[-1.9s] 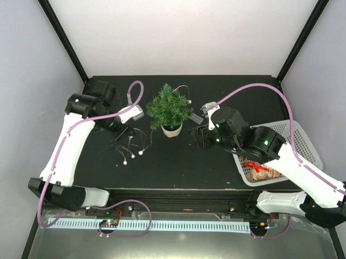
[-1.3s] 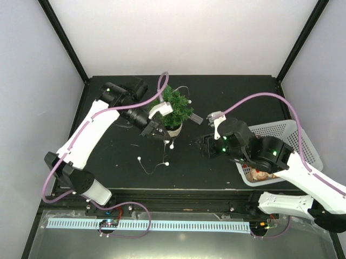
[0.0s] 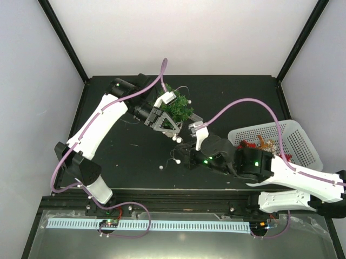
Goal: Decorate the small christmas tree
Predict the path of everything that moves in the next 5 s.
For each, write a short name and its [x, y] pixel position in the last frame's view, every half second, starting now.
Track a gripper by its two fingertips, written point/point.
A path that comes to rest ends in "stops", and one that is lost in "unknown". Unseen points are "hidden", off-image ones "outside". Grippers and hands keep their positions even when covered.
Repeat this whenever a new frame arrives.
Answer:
string of white bulb lights: [176, 138] [180, 139] [183, 136] [199, 124] [203, 120] [206, 117] [205, 116] [204, 116] [200, 117] [199, 123] [200, 121]
robot's left gripper: [179, 132]/[179, 132] [179, 132]/[179, 132] [180, 132]/[179, 132] [179, 132]/[179, 134] [187, 136]/[186, 141] [199, 149]/[196, 155] [208, 142]/[207, 152] [204, 141]/[204, 151] [208, 146]/[208, 146] [193, 160]/[193, 161] [195, 160]/[195, 162]
robot's right gripper: [177, 147]/[177, 147] [183, 146]/[183, 146] [188, 140]/[188, 140] [223, 124]/[223, 124] [221, 114]/[221, 114] [217, 106]/[217, 106] [221, 105]/[221, 105] [219, 106]/[219, 106] [218, 107]/[218, 107] [224, 111]/[224, 111] [222, 109]/[222, 109]

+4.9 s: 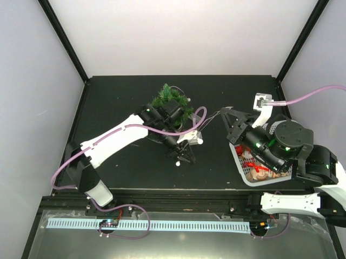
string of white bulb lights: [199, 122] [204, 118] [206, 118] [212, 119] [210, 120] [210, 119] [210, 119] [209, 120] [210, 120] [207, 121] [197, 116]
robot's left gripper: [194, 161]/[193, 163] [203, 145]/[204, 151] [205, 138]/[207, 152] [201, 149]/[200, 163] [208, 139]/[208, 155] [213, 141]/[213, 144] [214, 142]/[213, 148] [214, 146]/[212, 154] [218, 147]/[218, 149] [209, 151]/[209, 151] [177, 123]/[177, 123]
robot's right gripper: [222, 109]/[222, 109] [221, 114]/[221, 114] [225, 116]/[225, 116] [234, 113]/[234, 113] [234, 113]/[234, 113] [231, 112]/[231, 112] [231, 112]/[231, 112] [231, 112]/[231, 112] [231, 112]/[231, 112] [233, 113]/[233, 113] [236, 102]/[236, 102]

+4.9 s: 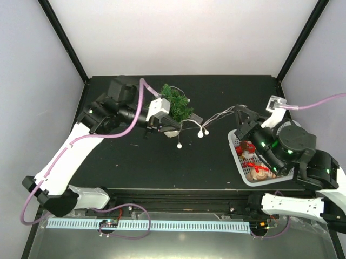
string of white bulb lights: [199, 120] [190, 100] [179, 85] [172, 79] [160, 73] [152, 77] [142, 86] [133, 96] [131, 103] [142, 107] [154, 112]
robot's left gripper: [180, 127]/[180, 127] [159, 85]/[159, 85] [143, 68]/[143, 68] [134, 63]/[134, 63] [111, 61]/[111, 61] [95, 70]/[95, 70] [92, 84]/[92, 84] [80, 94]/[80, 94] [77, 95]/[77, 95] [94, 97]/[94, 97] [131, 112]/[131, 112]
robot's right gripper: [235, 106]/[235, 106] [228, 83]/[228, 83] [209, 66]/[209, 66] [194, 51]/[194, 51] [172, 49]/[172, 49] [154, 57]/[154, 57] [147, 68]/[147, 68] [141, 77]/[142, 78] [157, 69]/[162, 72] [167, 62]/[173, 66] [179, 77]/[186, 79]

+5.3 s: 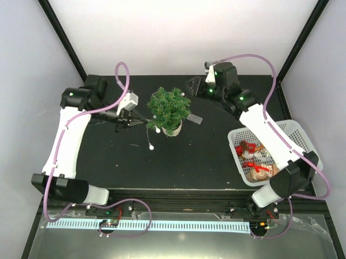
string of white bulb lights: [161, 114] [170, 115] [173, 111] [174, 111] [174, 111] [173, 111] [173, 107] [172, 104] [171, 102] [169, 101] [167, 100]
robot's left gripper: [147, 122]/[147, 122] [177, 117]/[177, 117] [191, 106]/[191, 106] [193, 106]/[193, 106] [194, 106]/[194, 106] [194, 105]/[194, 106] [189, 99]/[189, 101] [169, 85]/[171, 90] [135, 79]/[138, 85] [123, 83]/[126, 88] [123, 86]/[125, 91]
robot's right gripper: [186, 84]/[193, 86] [194, 93]/[201, 95] [203, 108]/[209, 108] [194, 117]/[199, 117] [187, 117]/[190, 117] [189, 116]/[189, 116] [187, 90]/[187, 90] [183, 80]/[183, 80] [176, 68]/[176, 68] [167, 67]/[167, 67] [157, 66]/[157, 66]

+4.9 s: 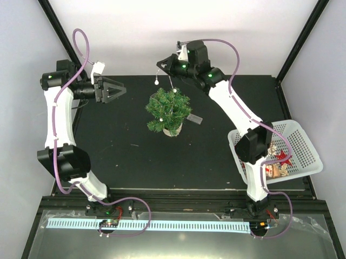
string of white bulb lights: [168, 100] [167, 104] [168, 106] [168, 108] stops
white plastic basket: [274, 152] [274, 152] [274, 152] [274, 152] [274, 152] [274, 152] [274, 152] [272, 152] [267, 151] [264, 150] [263, 150]
brown pine cone ornament: hidden hidden hidden [243, 145] hidden hidden hidden hidden [235, 143] stops
robot's left gripper: [123, 86]/[125, 90] [123, 90]/[125, 94] [128, 93]/[130, 97] [129, 95]/[131, 99] [132, 100]/[135, 106] [129, 98]/[136, 107] [124, 109]/[133, 122] [120, 112]/[131, 124] [120, 118]/[131, 130] stops
robot's right gripper: [158, 65]/[158, 65] [153, 77]/[153, 78] [155, 84]/[156, 85] [154, 83]/[160, 86] [162, 77]/[169, 80] [200, 89]/[210, 92] [233, 141]/[243, 145] [239, 147]/[248, 152] [223, 130]/[229, 135] [232, 127]/[239, 132] [228, 136]/[239, 142]

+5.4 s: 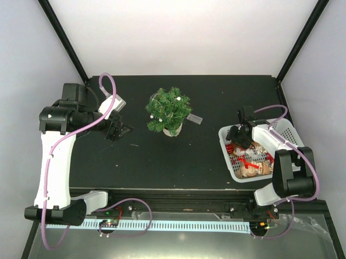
brown pine cone ornament: [235, 143] [235, 143] [235, 143] hidden [236, 138] [220, 125] [205, 113] [191, 103] [185, 105] [180, 108] [177, 109]
robot's right gripper: [228, 138]/[238, 144] [229, 139]/[237, 143] [231, 141]/[237, 145] [233, 143]/[237, 145] [238, 133]/[242, 136] [239, 125]/[245, 127] [205, 102]/[210, 103] [187, 100]/[192, 102] [181, 103]/[186, 105] [177, 107]/[183, 109] [175, 103]/[183, 106]

